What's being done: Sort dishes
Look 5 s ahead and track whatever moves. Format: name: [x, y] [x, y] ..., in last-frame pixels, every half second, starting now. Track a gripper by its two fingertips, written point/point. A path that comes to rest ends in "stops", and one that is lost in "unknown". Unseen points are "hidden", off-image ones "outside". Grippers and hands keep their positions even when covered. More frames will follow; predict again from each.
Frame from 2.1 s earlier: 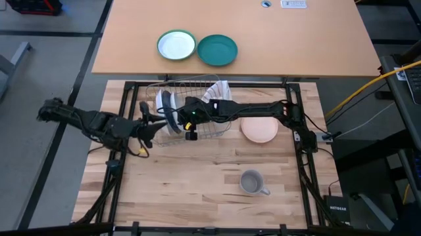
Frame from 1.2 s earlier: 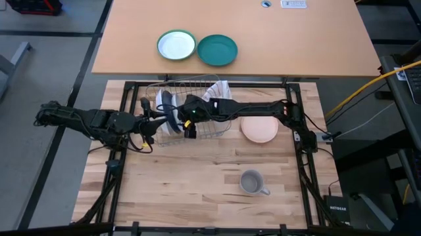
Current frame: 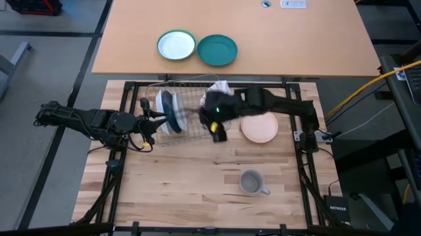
robot's right gripper: [202, 127]/[200, 114] [232, 149]/[232, 137] [255, 140]/[254, 130] [282, 139]/[282, 129] [272, 138]/[269, 129] [267, 142]/[266, 136] [264, 143]/[263, 138] [264, 144]/[263, 139] [266, 145]/[265, 140] stops

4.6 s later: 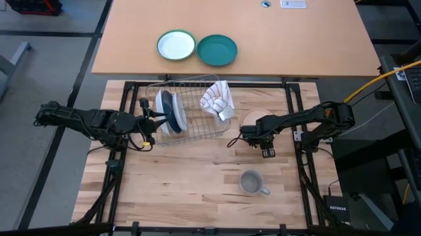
pink plate: [259, 126] [261, 126] [261, 125] [259, 119] [258, 104] [247, 79] [217, 72] [194, 88] [186, 93] [178, 98] [182, 109]
robot's right gripper: [265, 145]/[265, 140] [266, 143]/[266, 143] [266, 141]/[266, 141] [262, 137]/[262, 137] [262, 130]/[262, 130] [255, 104]/[255, 104] [216, 89]/[216, 89] [191, 116]/[191, 116] [181, 124]/[181, 124] [179, 119]/[179, 118] [179, 133]/[179, 133]

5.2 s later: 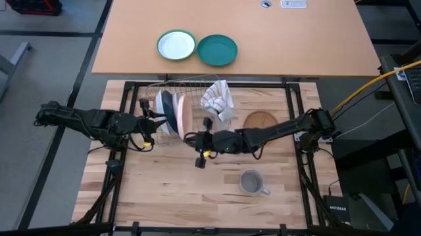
robot's left gripper: [167, 115]/[167, 119] [167, 115]/[167, 119] [167, 115]/[167, 119] [167, 115]/[167, 119] [167, 115]/[167, 119] [167, 115]/[167, 119] [168, 114]/[169, 118] [168, 114]/[169, 118] [168, 113]/[168, 117] [168, 110]/[169, 115] [166, 101]/[167, 105]
robot's right gripper: [183, 138]/[183, 138] [187, 135]/[187, 135] [186, 129]/[186, 129] [186, 126]/[186, 126] [184, 129]/[184, 129] [187, 127]/[187, 126] [185, 128]/[185, 128] [187, 128]/[187, 128] [190, 129]/[190, 129] [185, 126]/[185, 126] [188, 123]/[188, 123]

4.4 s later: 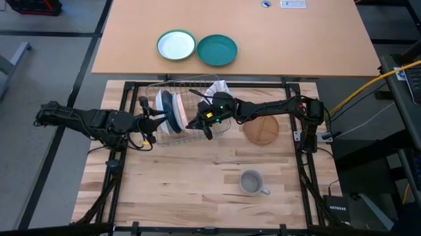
robot's left gripper: [168, 112]/[169, 116] [165, 103]/[166, 107] [179, 102]/[179, 106] [179, 100]/[179, 103] [185, 100]/[185, 102] [177, 92]/[177, 94] stops
robot's right gripper: [186, 127]/[186, 127] [188, 124]/[188, 123] [188, 123]/[188, 123] [188, 123]/[188, 123] [187, 123]/[187, 123] [188, 124]/[188, 124] [193, 121]/[193, 121] [191, 122]/[192, 120] [191, 123]/[191, 119] [191, 119]/[189, 115] [207, 120]/[205, 114]

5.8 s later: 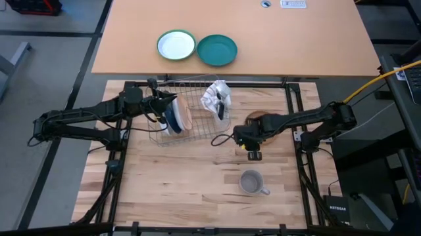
brown divided plate: [261, 128] [261, 127] [261, 127] [257, 130] [255, 128] [246, 125] [212, 119] [199, 113] [192, 105] [192, 106] [188, 111]
robot's right gripper: [248, 146]/[248, 140] [260, 148]/[261, 142] [260, 148]/[261, 144] [256, 146]/[256, 145] [250, 147]/[250, 147] [251, 147]/[251, 147] [220, 141]/[219, 141] [209, 134]/[208, 134] [200, 125]/[200, 125] [196, 126]/[196, 125] [192, 129]/[192, 129]

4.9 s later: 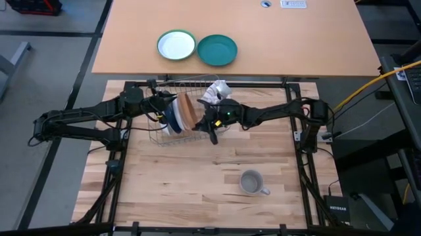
robot's left gripper: [176, 95]/[177, 96] [176, 95]/[177, 96] [176, 95]/[177, 96] [176, 95]/[177, 96] [176, 96]/[176, 97] [176, 96]/[176, 97] [176, 96]/[176, 97] [176, 96]/[176, 97] [176, 96]/[176, 97] [173, 95]/[173, 97] [143, 109]/[143, 111]
robot's right gripper: [192, 129]/[192, 129] [190, 129]/[190, 129] [189, 128]/[189, 128] [191, 130]/[191, 130] [191, 123]/[191, 120] [190, 125]/[191, 120] [190, 126]/[192, 122] [187, 122]/[188, 119] [190, 126]/[192, 122] stops

